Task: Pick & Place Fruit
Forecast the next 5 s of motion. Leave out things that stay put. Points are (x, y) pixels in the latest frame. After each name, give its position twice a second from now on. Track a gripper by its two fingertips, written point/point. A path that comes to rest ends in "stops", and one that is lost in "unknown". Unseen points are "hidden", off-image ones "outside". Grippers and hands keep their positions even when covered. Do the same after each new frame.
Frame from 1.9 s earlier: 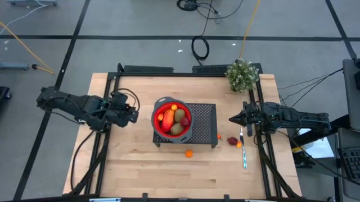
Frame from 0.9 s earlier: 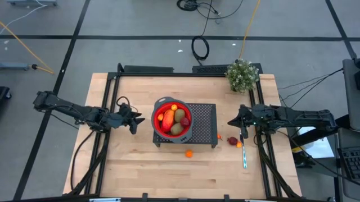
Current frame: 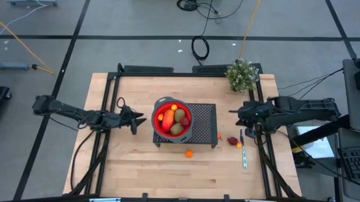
robot's left gripper: (144, 115)/(147, 119) (144, 112)/(147, 117) (144, 112)/(147, 117) (144, 112)/(146, 117) (146, 108)/(148, 114) (143, 106)/(145, 112) (138, 105)/(140, 112) stops
robot's right gripper: (236, 125)/(236, 125) (241, 129)/(241, 127) (243, 137)/(242, 130) (242, 139)/(241, 129) (241, 139)/(240, 129) (241, 139)/(240, 129) (237, 138)/(237, 128) (234, 142)/(234, 132) (232, 145)/(232, 135) stops

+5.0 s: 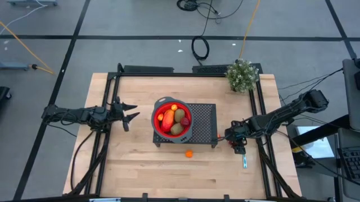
dark red pomegranate: (232, 141) (232, 141) (233, 141) (235, 140) (236, 140) (235, 146) (229, 152) (223, 152) (223, 151) (216, 140) (209, 126)
robot's right gripper: (231, 147)/(231, 138) (231, 145)/(231, 139) (233, 145)/(232, 138) (233, 143)/(232, 135) (235, 142)/(234, 135) (238, 153)/(236, 146) (228, 160)/(223, 154) (223, 159)/(216, 153) (224, 159)/(216, 152) (213, 148)/(208, 140) (205, 130)/(204, 121)

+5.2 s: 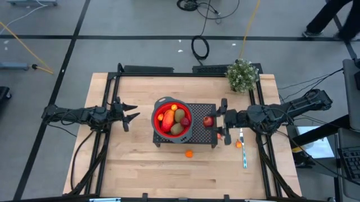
dark red pomegranate: (208, 121) (208, 122) (208, 120) (204, 116) (200, 112) (194, 109) (182, 108) (174, 111) (173, 117) stops
robot's left gripper: (138, 107)/(140, 113) (138, 107)/(140, 113) (138, 107)/(140, 113) (138, 107)/(140, 113) (138, 107)/(140, 113) (138, 107)/(140, 113) (138, 107)/(140, 113) (138, 107)/(139, 113) (138, 107)/(139, 113) (138, 107)/(139, 113) (134, 98)/(136, 104)
robot's right gripper: (204, 127)/(204, 117) (204, 127)/(204, 117) (204, 124)/(204, 115) (202, 112)/(204, 104) (200, 111)/(200, 104) (192, 114)/(190, 108) (178, 111)/(176, 105) (171, 115)/(171, 108) (169, 123)/(169, 116) stops

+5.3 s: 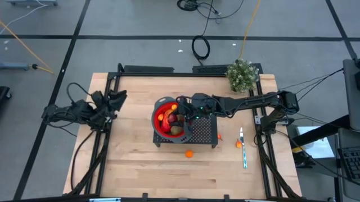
dark red pomegranate: (172, 118) (171, 117) (170, 116) (169, 113) (169, 112) (169, 112) (168, 111) (168, 109) (168, 110) stops
robot's left gripper: (127, 91)/(127, 95) (132, 92)/(131, 96) (146, 95)/(146, 101) (158, 102)/(158, 107) (164, 108)/(164, 113) (164, 108)/(164, 113) (165, 107)/(163, 114) (166, 106)/(166, 116) (168, 110)/(166, 117) (168, 109)/(166, 114) (168, 108)/(166, 114)
robot's right gripper: (169, 124)/(168, 116) (167, 122)/(167, 114) (166, 121)/(165, 113) (165, 118)/(164, 110) stops

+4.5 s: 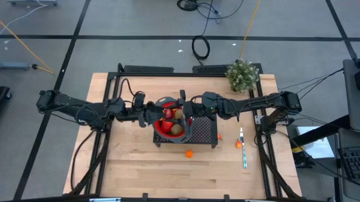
robot's right gripper: (164, 119)/(164, 109) (164, 117)/(164, 108) (164, 116)/(164, 106) (164, 116)/(164, 107) (164, 115)/(164, 106) (164, 117)/(164, 106) (165, 119)/(165, 107) (165, 119)/(165, 107) (171, 120)/(171, 110) (182, 115)/(182, 109) (191, 112)/(191, 112)

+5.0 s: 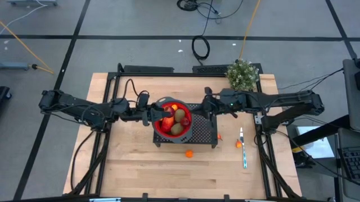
robot's left gripper: (171, 110)/(170, 113) (172, 111)/(171, 113) (172, 110)/(171, 113) (172, 110)/(171, 112) (172, 110)/(171, 112) (171, 110)/(170, 113) (172, 108)/(173, 114) (172, 105)/(175, 111) (176, 110)/(179, 117) (167, 109)/(171, 116) (166, 105)/(170, 112)
robot's right gripper: (191, 112)/(191, 112) (204, 109)/(204, 109) (218, 107)/(218, 107) (222, 110)/(222, 110) (225, 111)/(225, 111) stops

